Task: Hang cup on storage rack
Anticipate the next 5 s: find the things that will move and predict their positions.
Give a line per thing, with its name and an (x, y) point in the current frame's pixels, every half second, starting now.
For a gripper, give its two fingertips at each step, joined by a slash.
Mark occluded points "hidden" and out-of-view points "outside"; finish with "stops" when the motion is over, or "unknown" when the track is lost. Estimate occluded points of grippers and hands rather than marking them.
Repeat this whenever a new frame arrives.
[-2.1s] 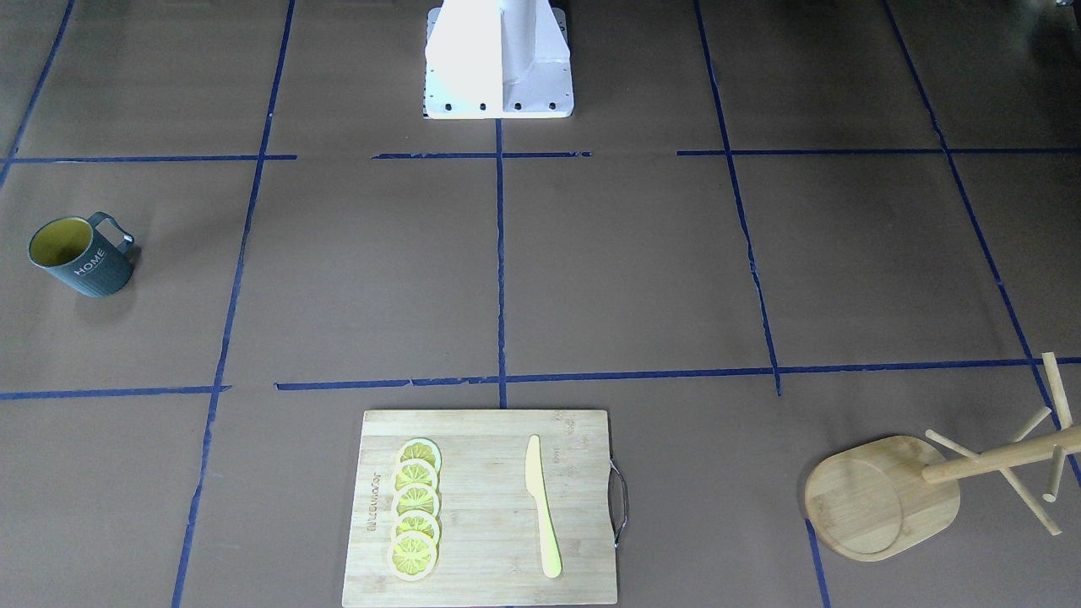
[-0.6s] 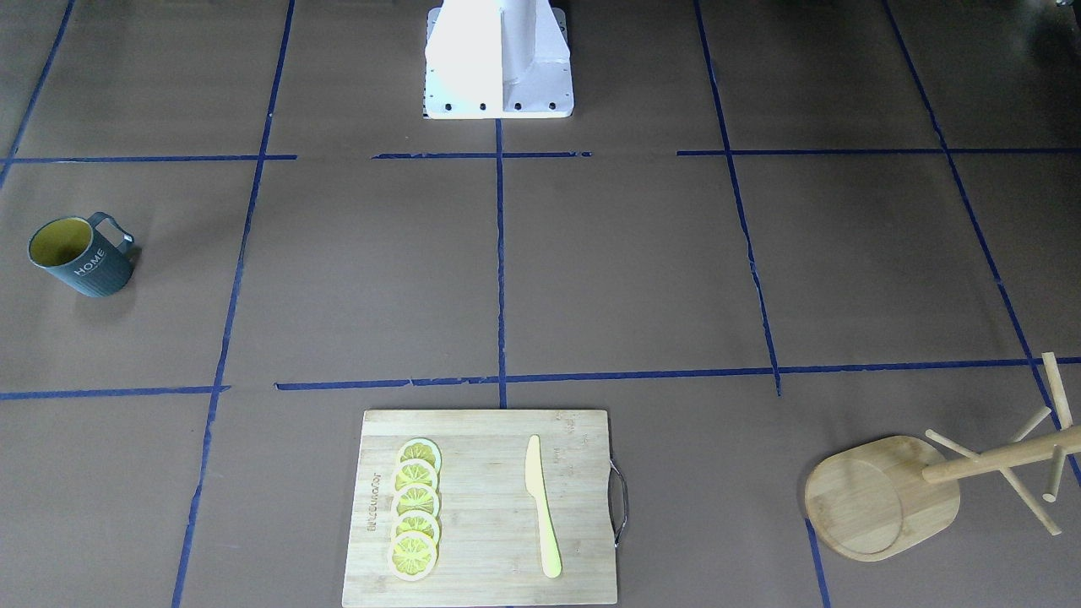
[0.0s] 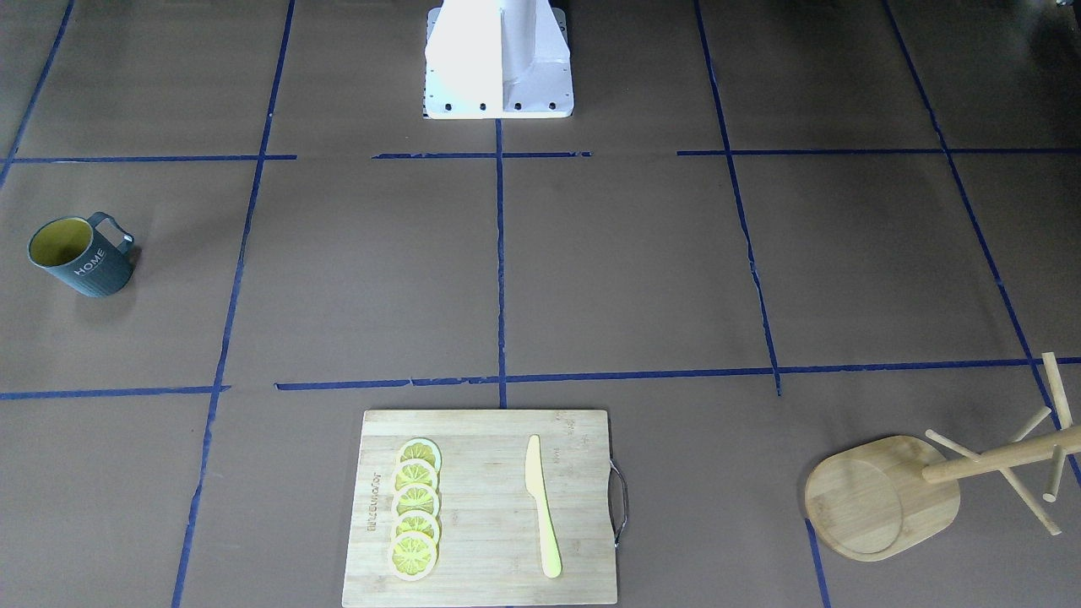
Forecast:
blue mug: (84, 255) (84, 255) (84, 255) (84, 255) (84, 255) (84, 255) (84, 255) (84, 255) (91, 252) (107, 243) (190, 239)
robot's left gripper: outside outside outside/(1078, 260) outside/(1047, 256) outside/(1039, 252) outside/(1034, 250) stops
robot's right gripper: outside outside outside outside outside (35, 234)/outside (50, 243)/outside (61, 243)/(1, 243) (60, 246)/(23, 246) (52, 238)/(49, 238) (126, 231)/(123, 231)

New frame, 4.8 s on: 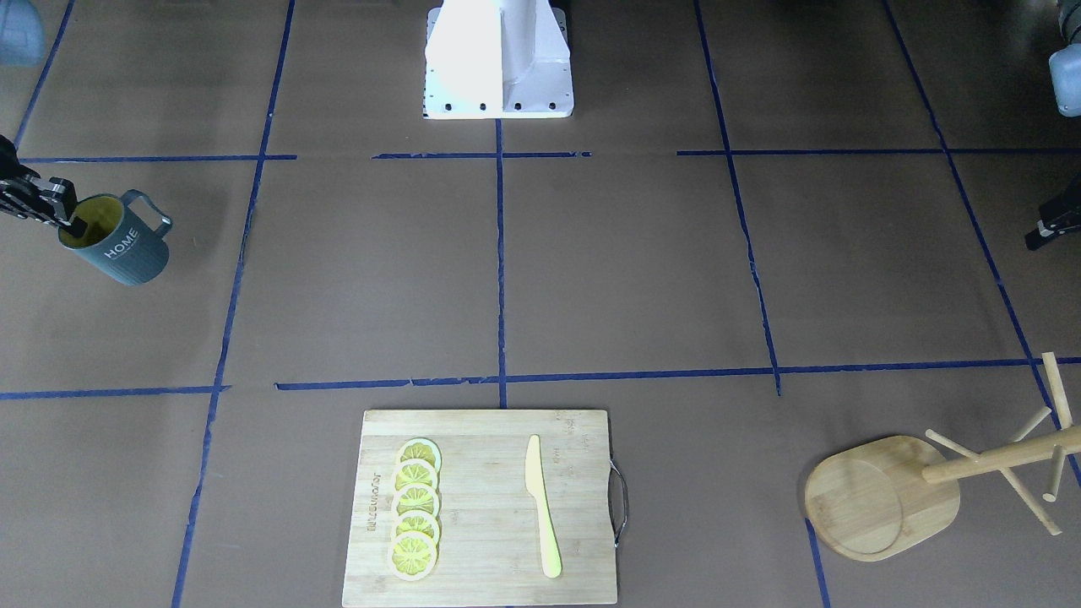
blue mug: (117, 238) (301, 241) (441, 246) (479, 254) (515, 262) stops
robot's left gripper: outside/(1026, 246) outside/(1026, 246) outside/(1026, 246) outside/(1026, 246) outside/(1026, 246) outside/(1026, 246) outside/(1026, 246) (1071, 255)/(1005, 233) (959, 225)/(895, 186) (807, 228)/(749, 181) (642, 223)/(596, 178)
robot's right gripper: (77, 229)/(74, 229) (260, 229)/(258, 228) (433, 227)/(430, 226) (483, 243)/(481, 241) (489, 238)/(487, 236) (491, 229)/(488, 227) (506, 235)/(475, 215) (499, 239)/(449, 207) (404, 236)/(347, 210) (261, 237)/(188, 232) (64, 265)/outside

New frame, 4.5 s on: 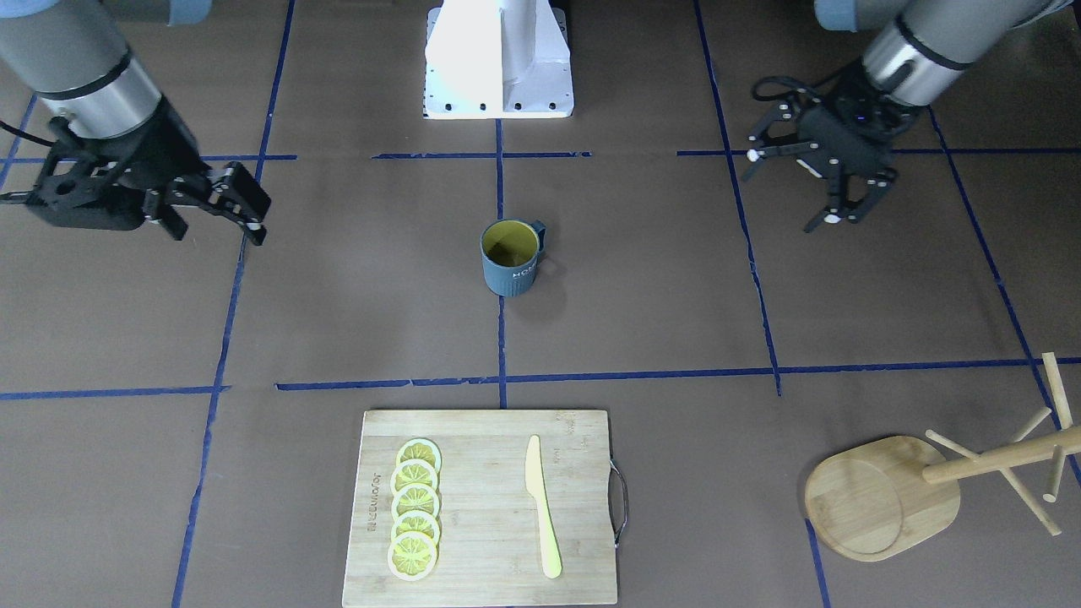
blue mug: (512, 257) (512, 257) (512, 257) (512, 257) (512, 257) (512, 257) (528, 269) (553, 290) (578, 310) (633, 355) (716, 424)
robot's left gripper: (799, 228)/(741, 181) (639, 223)/(593, 178) (591, 239)/(551, 198) (575, 248)/(536, 210) (560, 257)/(522, 220) (554, 259)/(521, 227) (537, 248)/(527, 239) (547, 253)/(536, 245) (582, 283)/(568, 277) (619, 316)/(607, 313) (682, 391)/(677, 390)
robot's right gripper: (254, 237)/(180, 233) (58, 266)/outside outside outside outside outside outside outside outside outside outside

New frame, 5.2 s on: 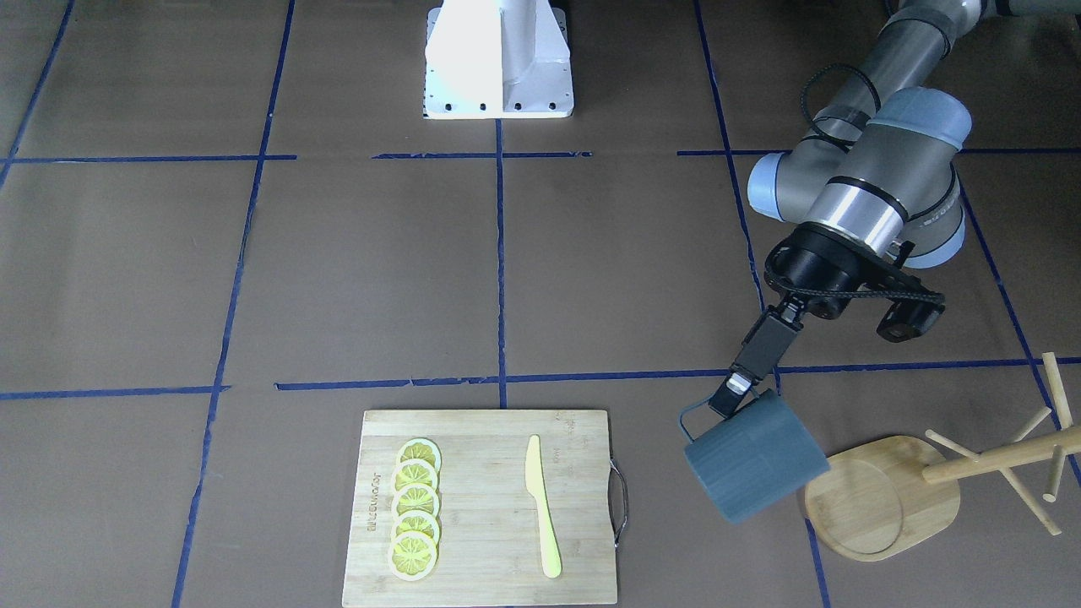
blue mug: (753, 454) (808, 478) (862, 501) (903, 502) (928, 477) (949, 456) (954, 448) (955, 443) (959, 446) (968, 453) (969, 455)
robot's left gripper: (710, 413)/(710, 413) (775, 461)/(786, 464) (814, 462)/(831, 464) (855, 458)/(876, 462) (887, 427)/(907, 429) (906, 414)/(926, 415) (914, 406)/(934, 407) (913, 404)/(932, 405) (914, 408)/(934, 410) (927, 417)/(946, 419) (928, 419)/(947, 421)

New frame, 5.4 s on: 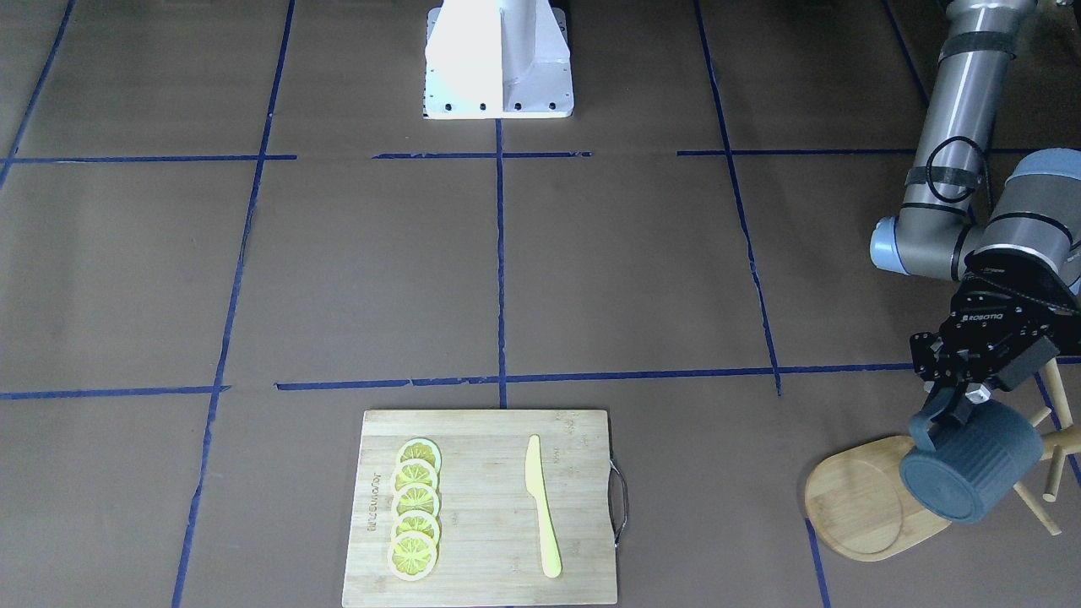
blue mug: (970, 456) (976, 461) (982, 462) (994, 451) (1009, 437) (1024, 423) (1036, 456) (1047, 492) (1050, 518) (1048, 537) (1048, 549)
robot's left gripper: (927, 421)/(946, 423) (929, 424)/(950, 426) (937, 423)/(958, 425) (950, 418)/(971, 420) (973, 387)/(996, 387) (985, 377)/(1011, 376) (1006, 426)/(1034, 428) (1016, 464)/(1043, 468) (1003, 490)/(1029, 494) (1006, 518)/(1033, 524) (1009, 522)/(1035, 528)

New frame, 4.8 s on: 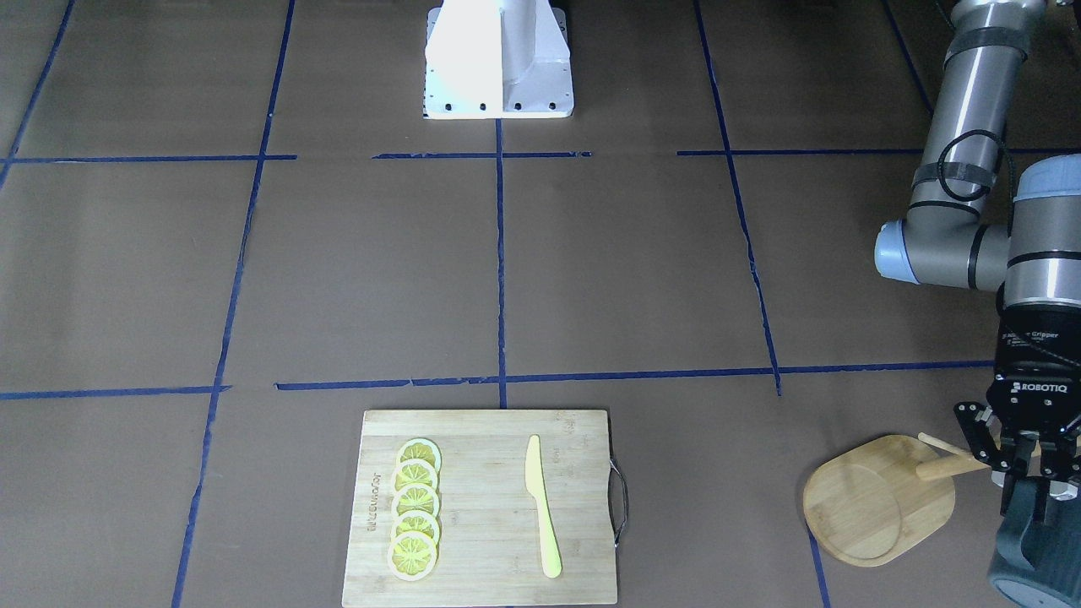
blue mug: (1047, 549) (1049, 548) (1049, 544) (1044, 536) (1043, 531) (1041, 524) (1034, 507) (1029, 495) stops
robot's left gripper: (1008, 522)/(1034, 529) (1011, 521)/(1036, 527) (1012, 517)/(1037, 523) (1005, 510)/(1028, 517) (1004, 504)/(1027, 511) (1004, 497)/(1028, 503) (1003, 473)/(1027, 478) (992, 462)/(1016, 467) (993, 457)/(1017, 462) (991, 456)/(1018, 461) (964, 438)/(1058, 456)

